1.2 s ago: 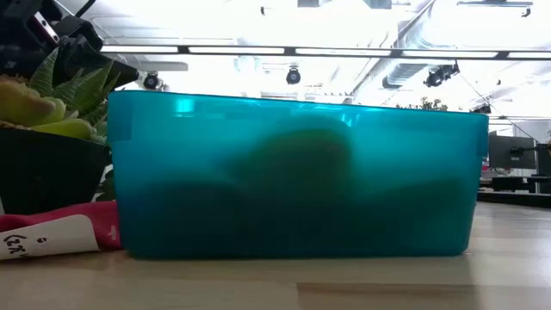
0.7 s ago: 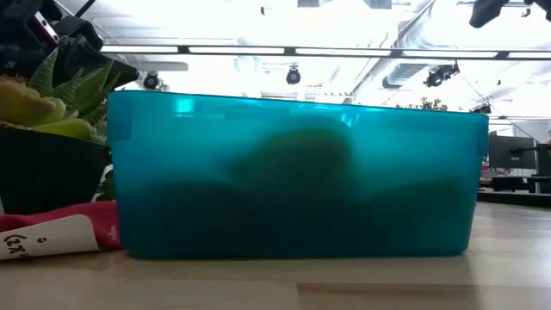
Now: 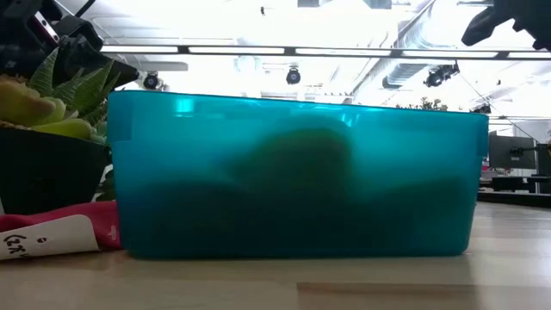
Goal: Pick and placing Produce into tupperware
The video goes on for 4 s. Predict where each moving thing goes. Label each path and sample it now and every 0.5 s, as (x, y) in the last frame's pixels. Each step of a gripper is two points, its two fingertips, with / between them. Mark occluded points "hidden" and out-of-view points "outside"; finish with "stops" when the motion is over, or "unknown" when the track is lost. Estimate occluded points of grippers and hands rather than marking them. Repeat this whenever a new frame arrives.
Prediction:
robot's right gripper: outside (438, 25)/(438, 25) (429, 72)/(429, 72) (426, 83)/(426, 83) stops

